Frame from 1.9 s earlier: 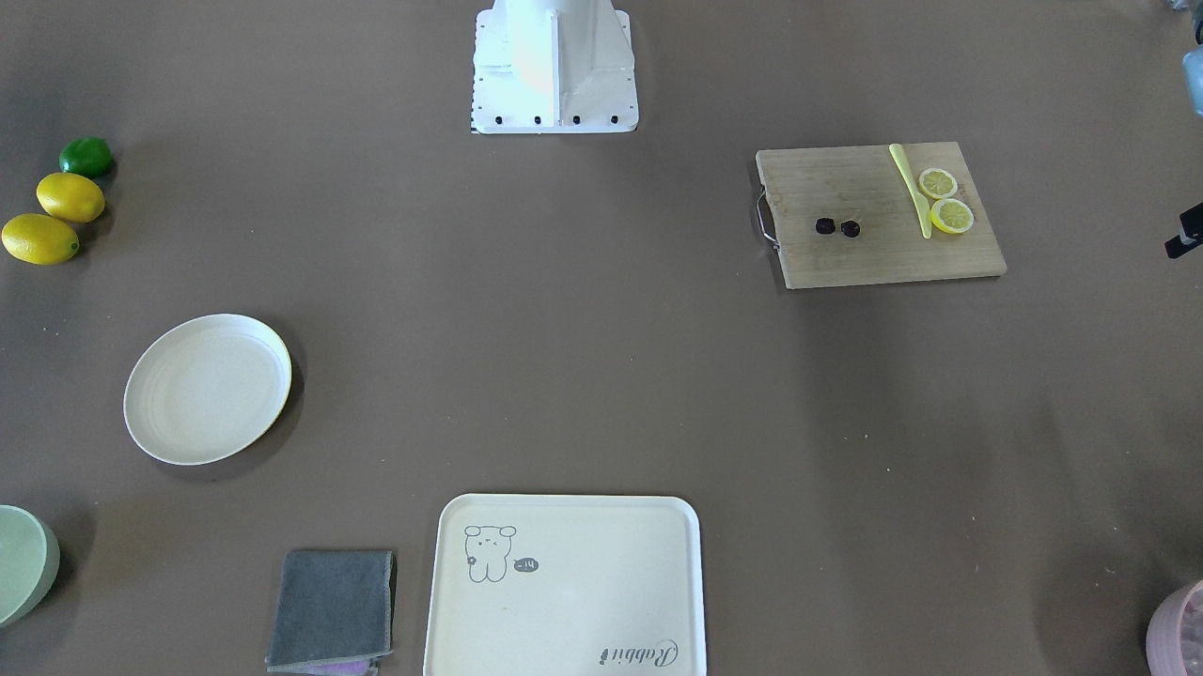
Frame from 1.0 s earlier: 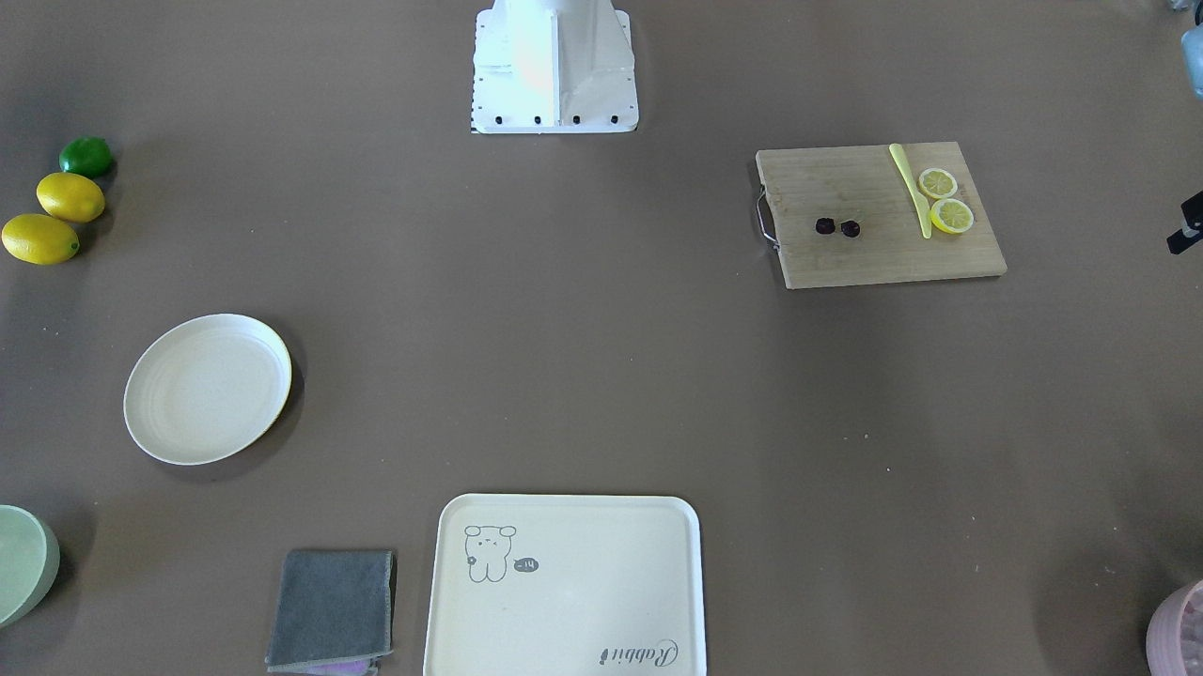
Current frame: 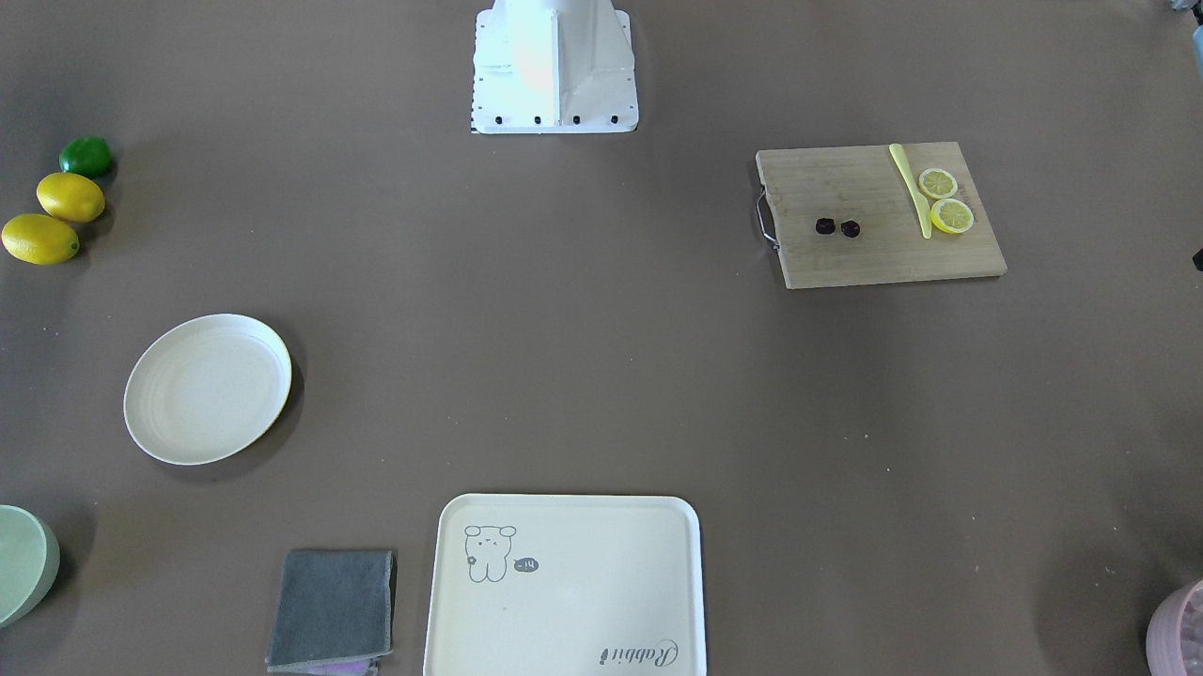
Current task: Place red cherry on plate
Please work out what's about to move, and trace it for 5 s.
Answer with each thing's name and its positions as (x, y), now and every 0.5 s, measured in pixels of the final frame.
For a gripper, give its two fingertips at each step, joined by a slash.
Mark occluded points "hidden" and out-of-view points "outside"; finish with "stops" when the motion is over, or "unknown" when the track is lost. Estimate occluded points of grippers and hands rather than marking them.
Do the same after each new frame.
round cream plate: (207, 389) (207, 389) (207, 389) (207, 389) (206, 388) (205, 387) (214, 386) (231, 385) (353, 370) (445, 358) (486, 351)
robot's left gripper: outside/(1201, 268) outside/(1153, 285) outside/(1134, 289) outside/(1134, 289) outside/(1134, 290) outside/(1134, 290) outside/(1134, 290) outside/(1134, 290) outside/(1133, 290) outside/(1127, 290) (1098, 311)/(1031, 291)
robot's right gripper: outside outside (93, 338)/(23, 339) (186, 365)/(129, 366) (163, 358)/(121, 359) (144, 370)/(113, 369) (146, 376)/(139, 376) (152, 375)/(150, 375) (245, 357)/(243, 357) (428, 334)/(426, 334) (473, 318)/(461, 317)

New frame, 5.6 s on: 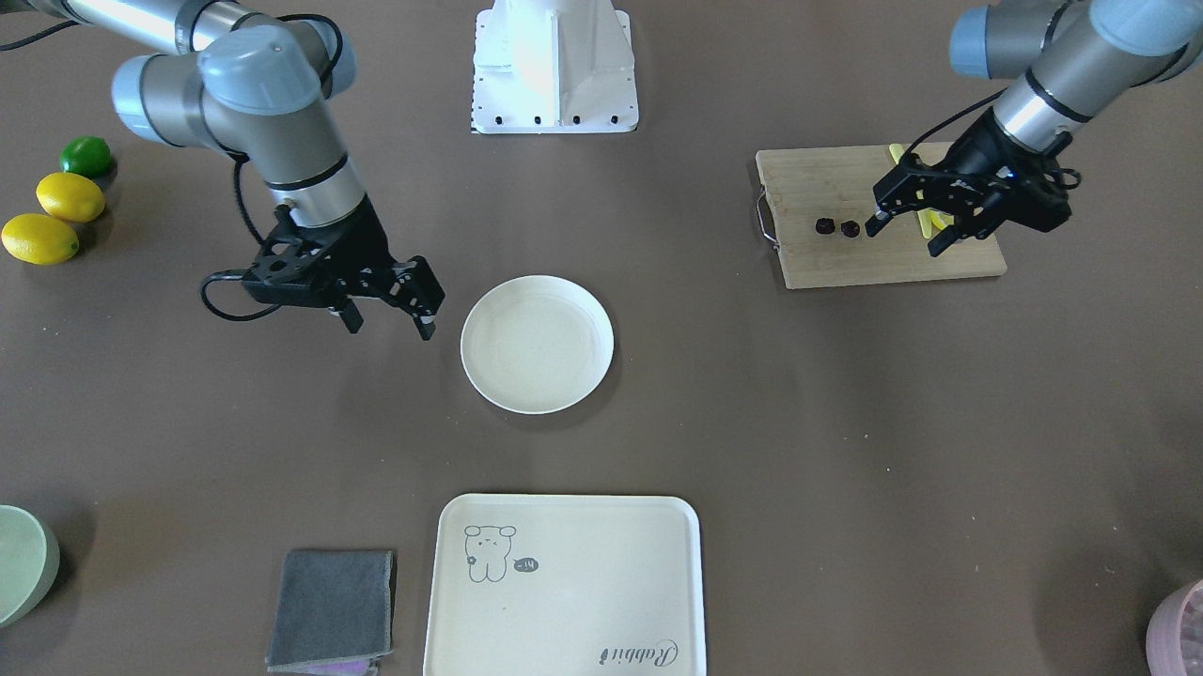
pair of dark red cherries: (838, 227) (838, 227) (838, 227) (848, 232) (839, 238) (798, 249) (681, 299) (626, 324) (600, 336) (575, 348) (573, 349)
robot's left gripper: (932, 253)/(873, 234) (884, 236)/(835, 223) (875, 227)/(838, 218) (868, 225)/(850, 221) (862, 221)/(861, 221) (806, 237)/(804, 237) (675, 284)/(673, 284) (602, 323)/(599, 323) (604, 321)/(556, 317) (733, 323)/(662, 318) (1060, 319)/(968, 308)
robot's right gripper: (428, 334)/(362, 328) (267, 368)/(186, 362) (228, 369)/(145, 363) (224, 368)/(141, 362) (225, 368)/(142, 362) (209, 368)/(125, 363) (81, 354)/outside outside outside outside outside

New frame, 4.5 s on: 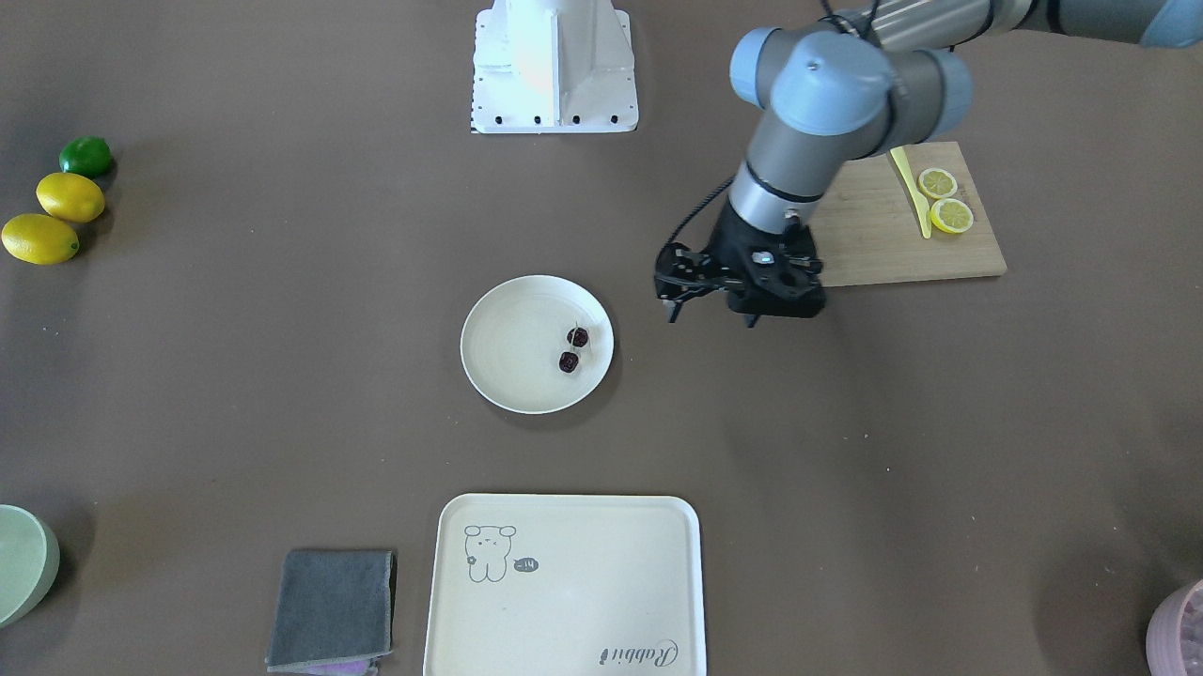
robot's left gripper: (751, 323)/(680, 317) (1085, 318)/(992, 307) outside outside outside outside stops

